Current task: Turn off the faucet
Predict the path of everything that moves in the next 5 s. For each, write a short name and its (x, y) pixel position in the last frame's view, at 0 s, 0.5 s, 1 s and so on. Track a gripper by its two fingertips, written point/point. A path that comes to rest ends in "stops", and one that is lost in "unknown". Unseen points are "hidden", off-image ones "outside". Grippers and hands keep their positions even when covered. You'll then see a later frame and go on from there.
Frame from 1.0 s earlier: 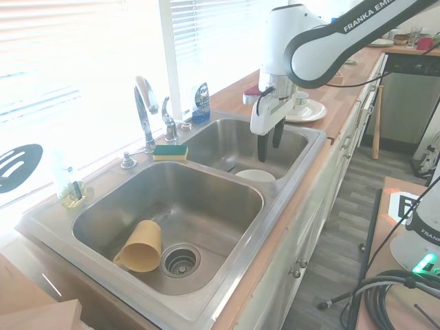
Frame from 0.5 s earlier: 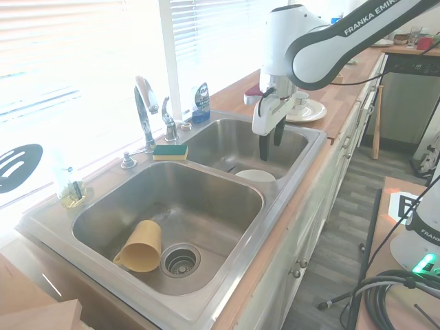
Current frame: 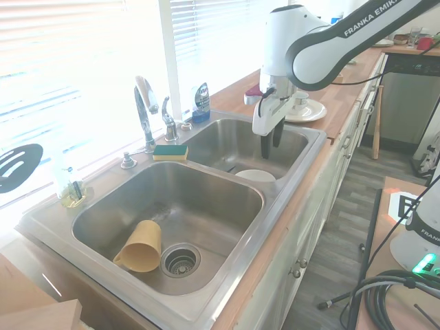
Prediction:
chrome faucet handle: (166, 112) (166, 112) (166, 112) (166, 112) (166, 112) (167, 112) (168, 112) (172, 114) (175, 115) stops
robot gripper: (265, 158)/(276, 146) (266, 155)/(272, 151) (235, 139)/(240, 135) (205, 122)/(208, 119) (178, 102)/(180, 100) (165, 92)/(167, 90) (165, 102)/(167, 100) (169, 106)/(171, 104) (174, 110)/(176, 108) (186, 116)/(188, 114) (211, 128)/(214, 127)

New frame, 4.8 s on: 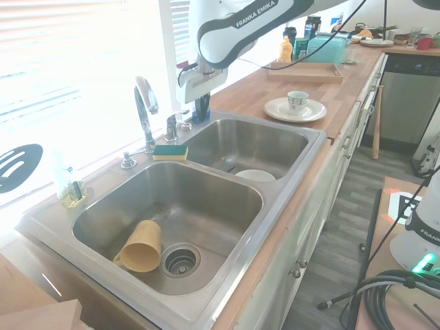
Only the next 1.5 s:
robot gripper: (201, 121)/(203, 120) (228, 140)/(230, 138) (250, 147)/(252, 145) (273, 155)/(275, 153)

